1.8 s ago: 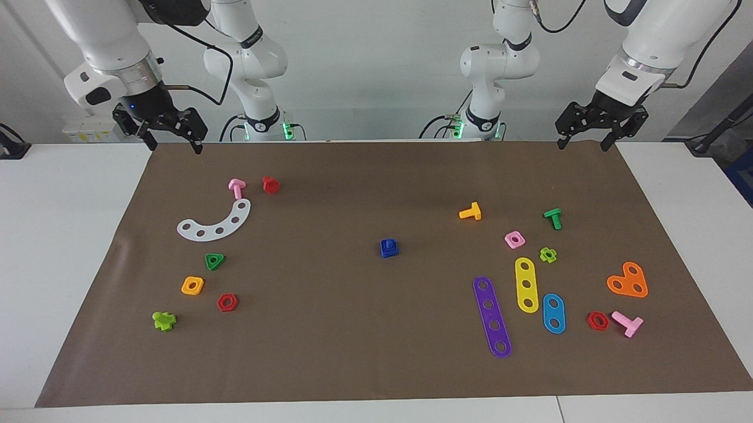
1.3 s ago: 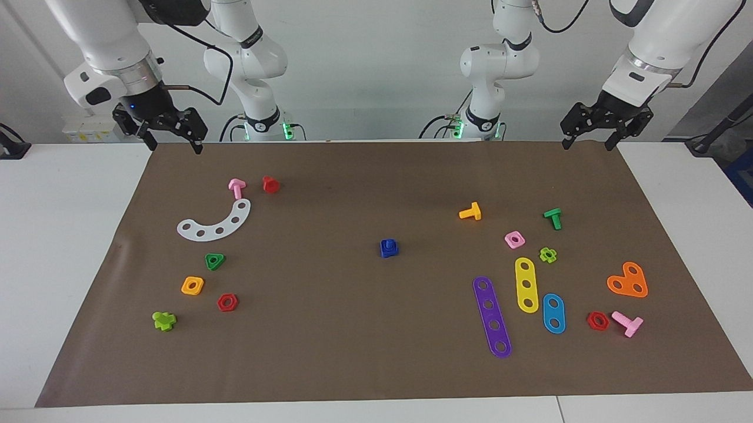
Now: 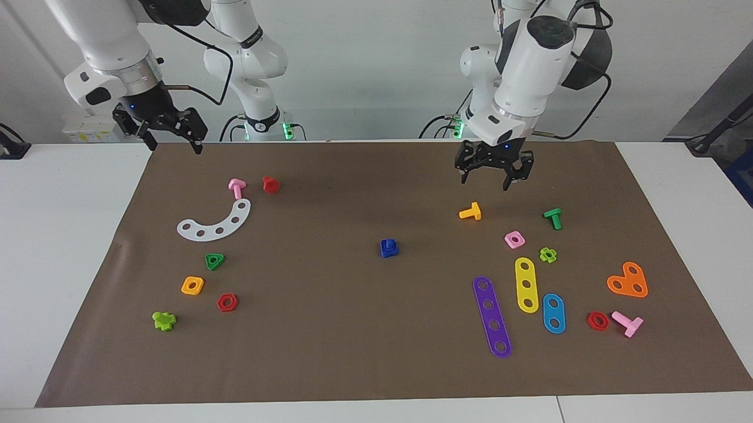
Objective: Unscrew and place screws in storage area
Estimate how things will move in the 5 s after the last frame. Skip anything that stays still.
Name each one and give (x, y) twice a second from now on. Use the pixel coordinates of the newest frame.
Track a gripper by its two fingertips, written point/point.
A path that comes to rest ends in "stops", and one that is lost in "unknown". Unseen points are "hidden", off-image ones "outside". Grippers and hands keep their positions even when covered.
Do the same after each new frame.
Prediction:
robot's left gripper: (464, 182)/(502, 188) (418, 205)/(452, 212) (398, 219)/(430, 225) (377, 234)/(407, 239) (371, 239)/(398, 243) (373, 242)/(399, 246) (376, 244)/(399, 247) (379, 246)/(396, 248) (380, 247)/(395, 249) (380, 245)/(396, 247) (390, 234)/(407, 235)

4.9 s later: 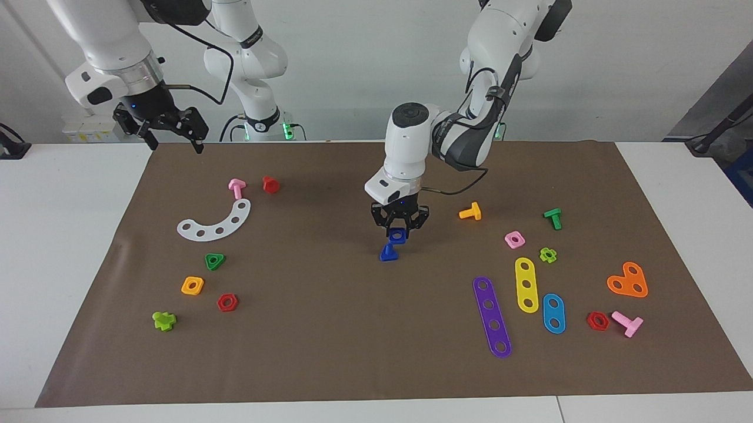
blue square nut: (398, 236) (415, 238) (455, 252) (475, 255) stops
blue triangular-head screw: (388, 253) (388, 253) (388, 253) (388, 253) (388, 253) (388, 253) (388, 253) (388, 253) (362, 249) (288, 245) (244, 257)
robot's left gripper: (388, 235)/(404, 236) (412, 242)/(429, 242) (450, 252)/(467, 253) (466, 255)/(482, 255) (471, 253)/(486, 254) (466, 249)/(496, 250) (477, 238)/(512, 239) (518, 213)/(557, 214) (553, 174)/(594, 176) (567, 156)/(610, 159) (565, 155)/(607, 158)
robot's right gripper: (157, 147)/(199, 151) (178, 157)/(221, 157) (269, 197)/(309, 197) (355, 234)/(389, 234) (377, 247)/(406, 247) (376, 253)/(395, 252) (378, 252)/(396, 252) (384, 252)/(390, 252) (374, 252)/(381, 252) (274, 239)/(282, 239) (238, 256)/(246, 255)

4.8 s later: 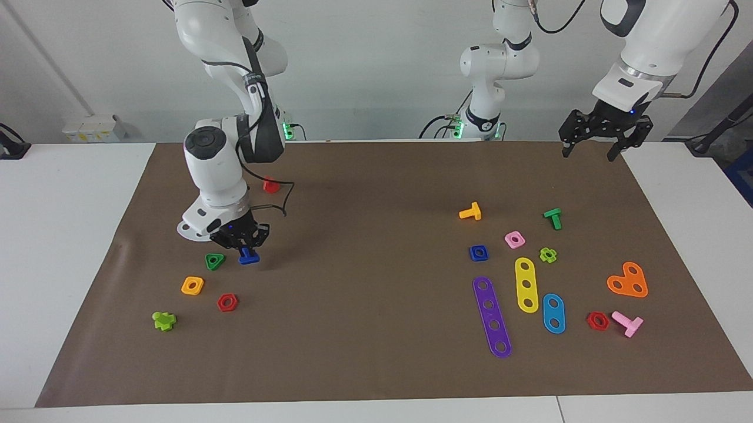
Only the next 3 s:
robot's right gripper: (245, 253)/(253, 253) (236, 257)/(243, 257) (234, 257)/(249, 256) (203, 240)/(240, 242) (165, 167)/(204, 173) (160, 160)/(201, 164) (153, 153)/(197, 157)

